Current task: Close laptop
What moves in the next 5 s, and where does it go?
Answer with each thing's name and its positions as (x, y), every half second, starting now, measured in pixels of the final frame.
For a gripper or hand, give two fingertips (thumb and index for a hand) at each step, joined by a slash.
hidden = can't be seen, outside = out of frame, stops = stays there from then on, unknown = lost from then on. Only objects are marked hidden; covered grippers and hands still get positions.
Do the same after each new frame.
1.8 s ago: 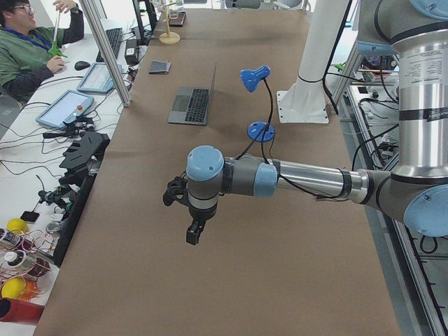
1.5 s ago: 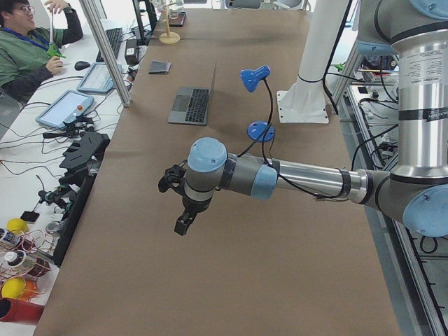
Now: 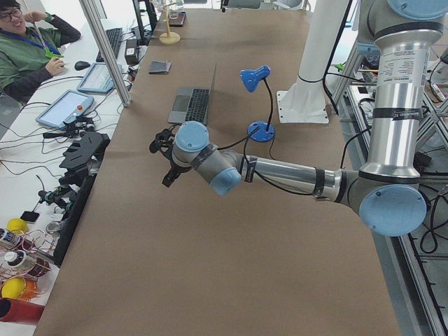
robot's left gripper: (169, 183)/(184, 165) (190, 149)/(200, 131) (206, 122)/(210, 114) (219, 102)/(219, 102) (223, 93)/(223, 93) (223, 94)/(223, 94) (222, 92)/(222, 92) (215, 90)/(215, 90) (208, 91)/(208, 91) (203, 90)/(203, 90) (198, 93)/(198, 93)
robot's right gripper: (224, 13)/(223, 10) (227, 24)/(227, 23) (229, 38)/(229, 38) (232, 50)/(232, 50) (233, 60)/(233, 60) (228, 64)/(228, 64) (223, 67)/(223, 67) (221, 68)/(221, 68) (217, 66)/(217, 66) (210, 67)/(210, 67) (206, 70)/(206, 70)

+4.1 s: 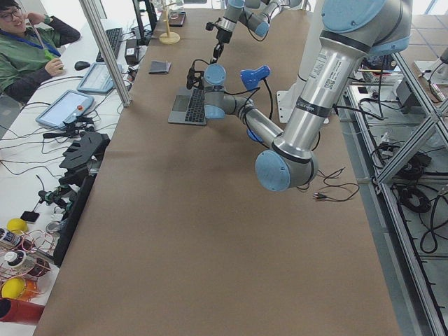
robot's left gripper: (206, 90)/(206, 90) (202, 90)/(202, 90) (195, 94)/(195, 94) (185, 98)/(185, 98) (177, 104)/(177, 104) (174, 111)/(174, 111) (176, 114)/(176, 114) (178, 107)/(178, 107) (183, 101)/(183, 101) (174, 114)/(182, 103) (166, 142)/(178, 129)
robot's right gripper: (215, 66)/(215, 66) (209, 67)/(209, 67) (204, 70)/(204, 70) (200, 73)/(200, 73) (197, 77)/(197, 77) (195, 81)/(195, 81) (195, 82)/(195, 82) (192, 79)/(192, 79) (193, 67)/(194, 66) (197, 50)/(199, 44) (211, 31)/(210, 23)

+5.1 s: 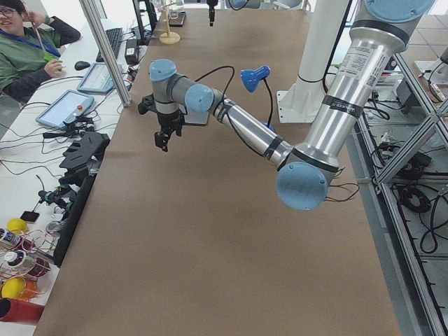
reacher stick with green handle: (38, 36) (39, 36) (39, 36) (40, 30) (40, 18) (38, 15) (35, 13) (33, 14) (33, 21) (34, 28) (32, 32)
hand on the left: (55, 60)/(61, 62) (54, 60)/(60, 62) (53, 60)/(59, 62) (37, 47)/(42, 47) (8, 23)/(12, 20) outside outside outside outside (26, 52)/(31, 58) (24, 53)/(30, 59)
hand on the right: (29, 18)/(25, 16) (30, 18)/(25, 16) (31, 18)/(26, 16) (31, 19)/(27, 16) (31, 19)/(27, 17) (30, 18)/(26, 15) (30, 16)/(25, 13) (32, 15)/(27, 11) (39, 13)/(34, 10) (45, 11)/(40, 8) (45, 12)/(40, 9)
robot's left gripper: (165, 152)/(178, 138) (166, 208)/(177, 188) (178, 225)/(187, 203) (191, 228)/(198, 205) (197, 229)/(205, 206) (200, 231)/(207, 208) stops
robot's right gripper: (213, 27)/(212, 20) (230, 14)/(228, 8) (236, 10)/(235, 3) (239, 8)/(238, 2) stops

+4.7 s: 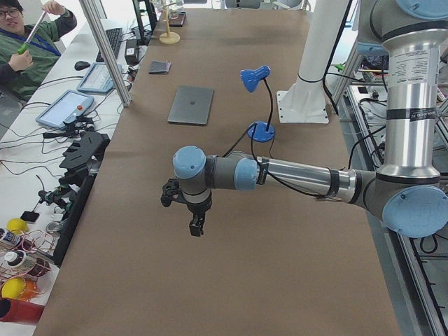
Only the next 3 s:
hand on the right: (48, 10)/(43, 8) (44, 13)/(38, 10) (39, 16)/(33, 12) (36, 17)/(29, 14) (33, 17)/(26, 13) stops

